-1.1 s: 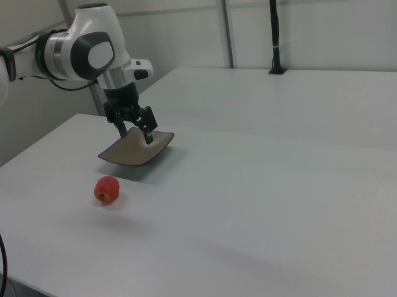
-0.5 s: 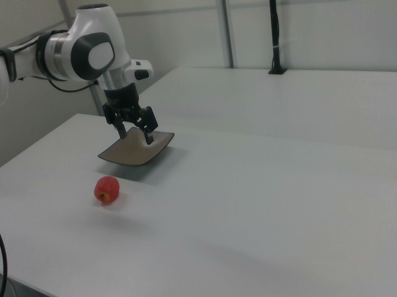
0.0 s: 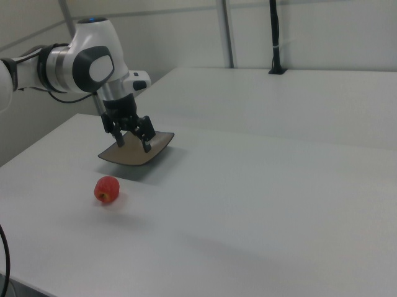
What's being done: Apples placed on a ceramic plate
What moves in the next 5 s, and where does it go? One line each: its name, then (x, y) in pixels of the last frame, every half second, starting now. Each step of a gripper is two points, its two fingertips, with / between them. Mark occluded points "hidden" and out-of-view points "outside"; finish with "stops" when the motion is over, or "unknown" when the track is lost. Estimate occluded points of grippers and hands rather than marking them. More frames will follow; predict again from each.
red apple: (107, 189) (107, 189) (107, 189) (107, 178) (107, 164) (122, 151) (130, 147) (134, 150) stops
gripper: (148, 151)/(124, 146) (125, 161)/(100, 158) (119, 181)/(96, 179) (115, 190)/(96, 189) (114, 168)/(99, 167) (124, 143)/(109, 141) (140, 149)/(120, 147) (142, 140)/(122, 139) (131, 136)/(112, 134) (129, 132)/(106, 130) (142, 137)/(120, 131)

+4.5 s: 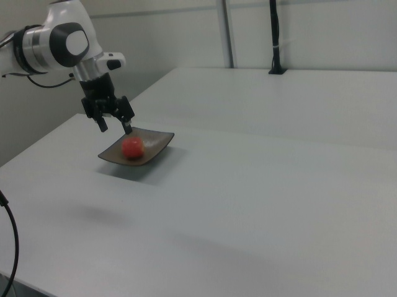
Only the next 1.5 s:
gripper: (129, 133)/(107, 131) (144, 138)/(122, 131) (151, 144)/(130, 137) (151, 145)/(130, 137)

